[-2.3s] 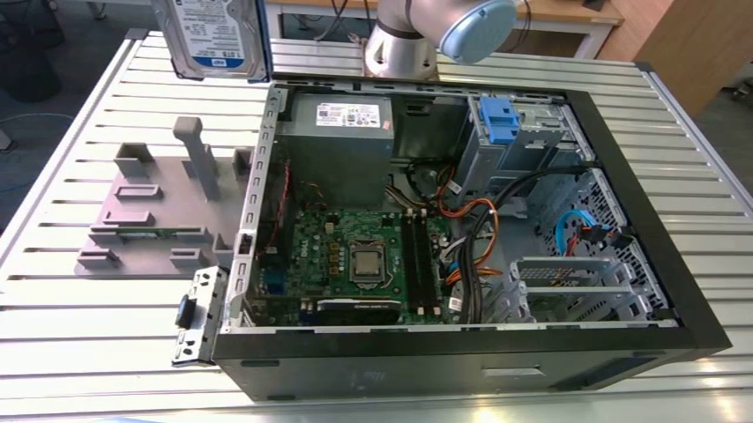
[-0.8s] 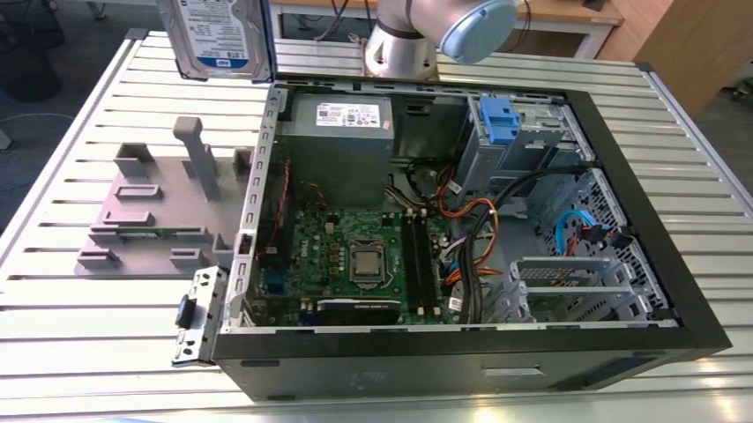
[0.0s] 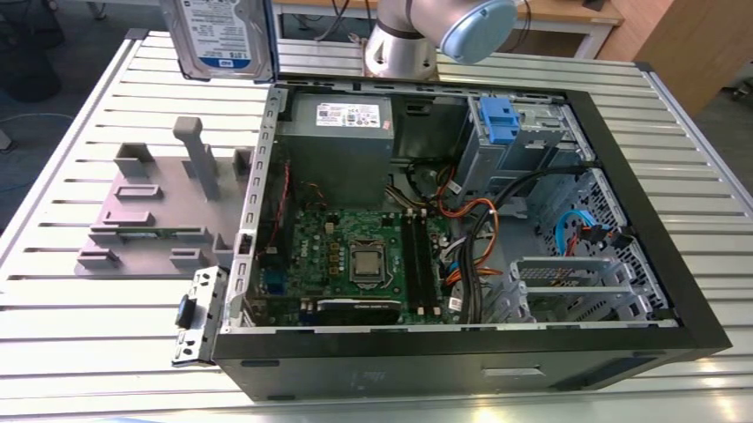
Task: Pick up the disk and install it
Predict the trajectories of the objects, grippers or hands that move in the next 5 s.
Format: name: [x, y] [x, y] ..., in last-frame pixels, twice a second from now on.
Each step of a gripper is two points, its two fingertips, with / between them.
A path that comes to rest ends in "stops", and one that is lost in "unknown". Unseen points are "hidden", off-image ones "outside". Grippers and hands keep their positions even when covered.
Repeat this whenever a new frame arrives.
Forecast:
hard disk in blue caddy: [220, 25] [222, 25] [224, 25] [227, 25] [229, 25] [232, 25] [235, 25] [237, 25] [240, 26] [244, 26] [247, 26]

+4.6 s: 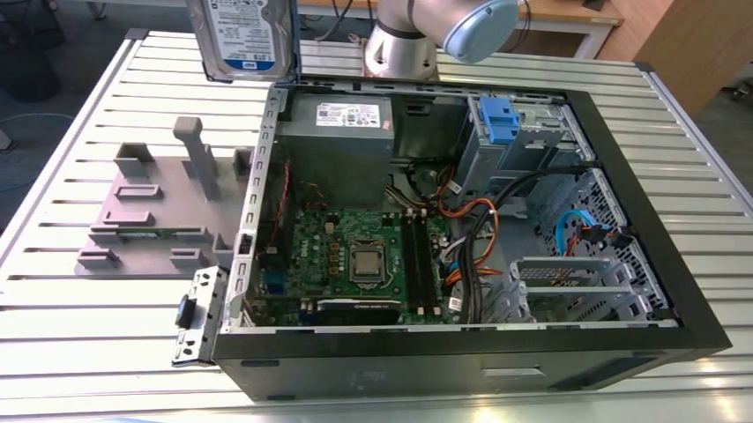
hard disk in blue caddy: [245, 26] [248, 26] [251, 26] [255, 26] [258, 26] [262, 27] [267, 27] [270, 27] [274, 27] stops

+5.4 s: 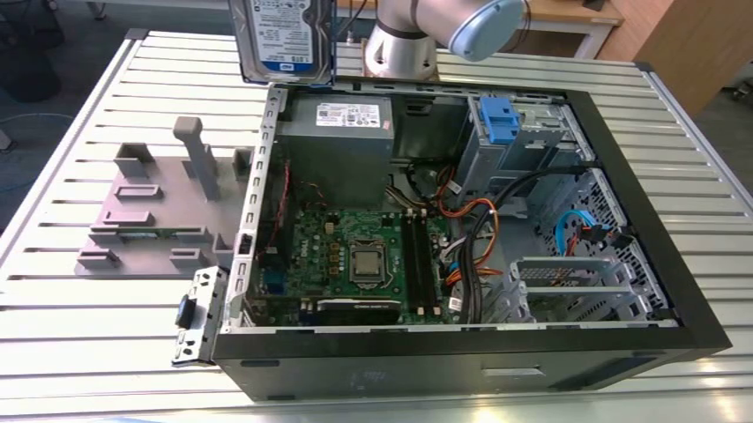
hard disk in blue caddy: [282, 28] [286, 28] [289, 28] [292, 28] [295, 28] [298, 28] [301, 28] [304, 29] [307, 29] stops
gripper: outside outside outside outside outside outside outside outside outside/[287, 0] outside/[290, 0] outside/[293, 0]

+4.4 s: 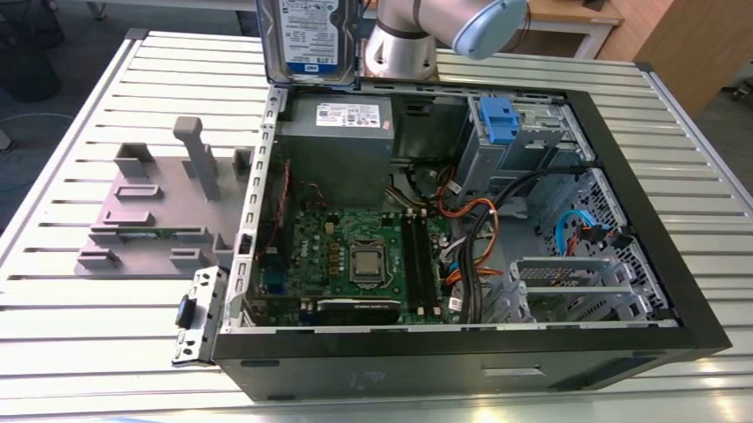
hard disk in blue caddy: [309, 29] [312, 29] [315, 29] [318, 29] [321, 29] [324, 29] [327, 29] [329, 29] [332, 30] stops
gripper: outside/[289, 0] outside/[292, 0] outside/[295, 1] outside/[298, 1] outside/[301, 1] outside/[304, 1] outside/[307, 1] outside/[310, 1] outside/[312, 1] stops

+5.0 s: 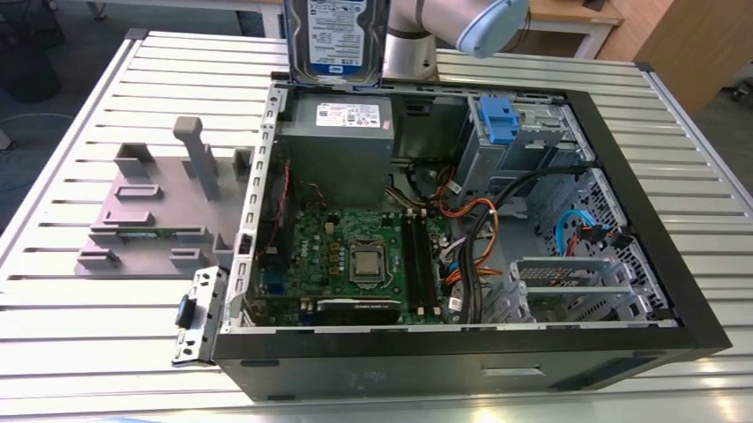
hard disk in blue caddy: [337, 31] [339, 31] [342, 31] [344, 31] [347, 31] [349, 31] [351, 31] [353, 31] [355, 31] stops
gripper: outside/[318, 2] outside/[320, 2] outside/[323, 2] outside/[326, 2] outside/[328, 2] outside/[331, 3] outside/[333, 3] outside/[335, 3] outside/[337, 3] stops

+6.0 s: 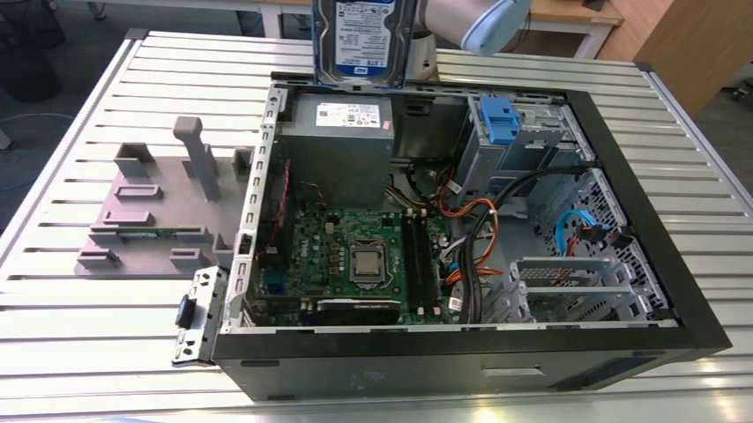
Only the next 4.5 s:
hard disk in blue caddy: [364, 32] [366, 32] [368, 32] [370, 32] [373, 32] [375, 32] [377, 32] stops
gripper: outside/[346, 3] outside/[348, 4] outside/[351, 4] outside/[354, 4] outside/[357, 4] outside/[360, 4] outside/[363, 4] stops

